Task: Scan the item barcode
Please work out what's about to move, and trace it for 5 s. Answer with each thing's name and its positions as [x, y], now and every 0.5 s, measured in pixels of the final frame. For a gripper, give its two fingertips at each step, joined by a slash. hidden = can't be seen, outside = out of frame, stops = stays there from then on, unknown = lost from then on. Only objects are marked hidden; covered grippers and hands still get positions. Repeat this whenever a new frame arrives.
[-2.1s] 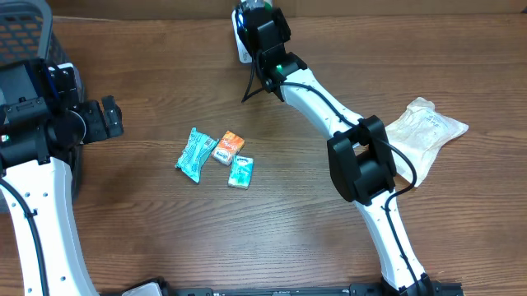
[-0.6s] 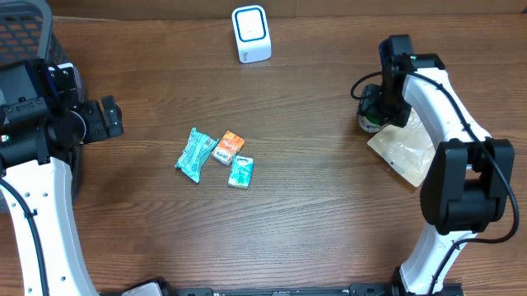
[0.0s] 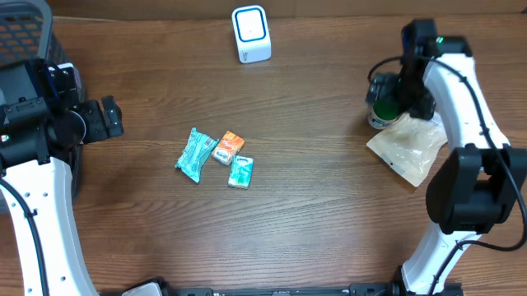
small teal tissue pack: [240, 172] [240, 172] [240, 172] [240, 172] [254, 168] [270, 164] [272, 160] [271, 161] [267, 158] [258, 142] [261, 114]
robot's right gripper: [371, 100]/[409, 112] [308, 99]/[341, 105] [241, 151]/[264, 150] [208, 177]/[226, 175] [229, 181]/[248, 177] [258, 167]/[280, 164] [273, 143]/[294, 139] [274, 158]/[288, 153] [277, 164]/[287, 161] [277, 170]/[278, 170] [274, 119]/[274, 120]

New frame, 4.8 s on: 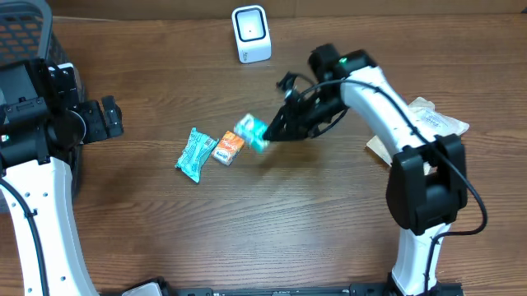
small teal tissue pack: [253, 132] [274, 87] [273, 92] hidden hidden [256, 12] [255, 12] [276, 28] [297, 44] [331, 73] [365, 101]
robot's right gripper: [267, 138]/[268, 138] [286, 101]/[286, 101] [284, 108]/[284, 109] [280, 82]/[281, 82] outside [263, 23]/[263, 23] [261, 22]/[262, 21] [260, 35]/[261, 34] [319, 63]/[320, 63] [413, 111]/[413, 111] [396, 117]/[421, 134]

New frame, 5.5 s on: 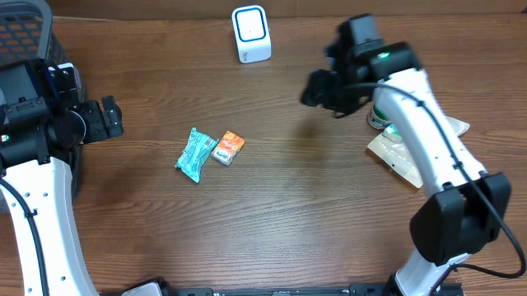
small orange tissue pack: [228, 147] [228, 147] [228, 148] [228, 149] [259, 156] [285, 161] [289, 162] [287, 153] [264, 146] [260, 142] [260, 142]
robot's right gripper: [301, 100]/[321, 103] [216, 135]/[229, 129] [204, 135]/[218, 127] [209, 136]/[224, 129] [246, 149]/[262, 144] [278, 144]/[295, 142] [278, 171]/[297, 164] [273, 154]/[292, 150] [242, 134]/[264, 143] [262, 127]/[283, 122] [263, 134]/[274, 127]

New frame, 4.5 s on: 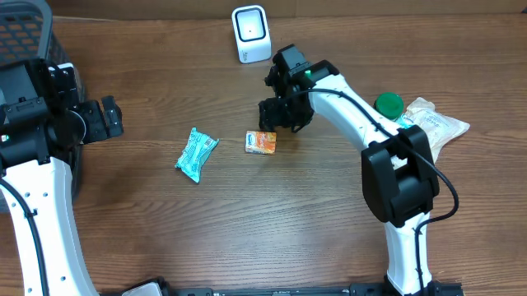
small orange tissue pack: [260, 142] [260, 142] [259, 144] [265, 145] [268, 146] [265, 146] [261, 116] [261, 92] [259, 95] hidden hidden
robot's right gripper: [262, 127]/[283, 122] [263, 134]/[274, 127] [267, 141]/[274, 137] [269, 146]/[280, 142] [278, 145]/[288, 144] [281, 148]/[282, 148] [268, 116]/[268, 116] [271, 103]/[271, 103] [271, 100]/[271, 100] [271, 121]/[271, 121] [278, 3]/[278, 3]

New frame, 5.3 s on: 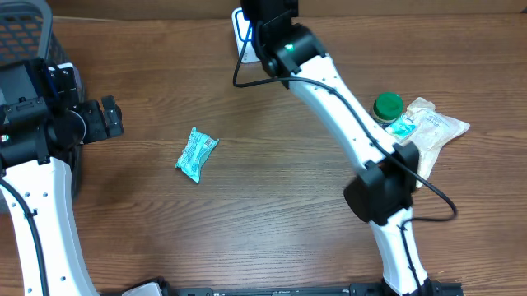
small orange tissue pack: hidden [258, 12] [258, 10] [252, 10] [295, 46] [346, 80] [378, 98] [391, 104] stops
robot's right gripper: outside [267, 22]/[267, 22] [267, 19]/[267, 19] [269, 33]/[269, 33] [300, 54]/[300, 54] [385, 99]/[385, 99] [390, 103]/[406, 113] [376, 72]/[394, 83] [268, 93]/[290, 96] [189, 128]/[217, 121] [166, 162]/[196, 146]

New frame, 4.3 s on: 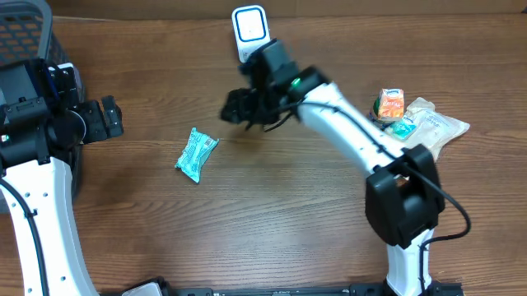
teal wipes packet with crimped ends: [196, 154] [198, 157] [201, 160] [251, 156] [251, 154] [248, 151] stops
robot's right gripper: [220, 117]/[242, 116] [165, 150]/[196, 135] [180, 173]/[209, 156] [226, 162]/[247, 148] [215, 179]/[227, 171] [243, 170]/[257, 164] [251, 133]/[274, 127] [258, 134]/[281, 131] [257, 144]/[276, 142] [254, 146]/[272, 145] [253, 151]/[264, 151]

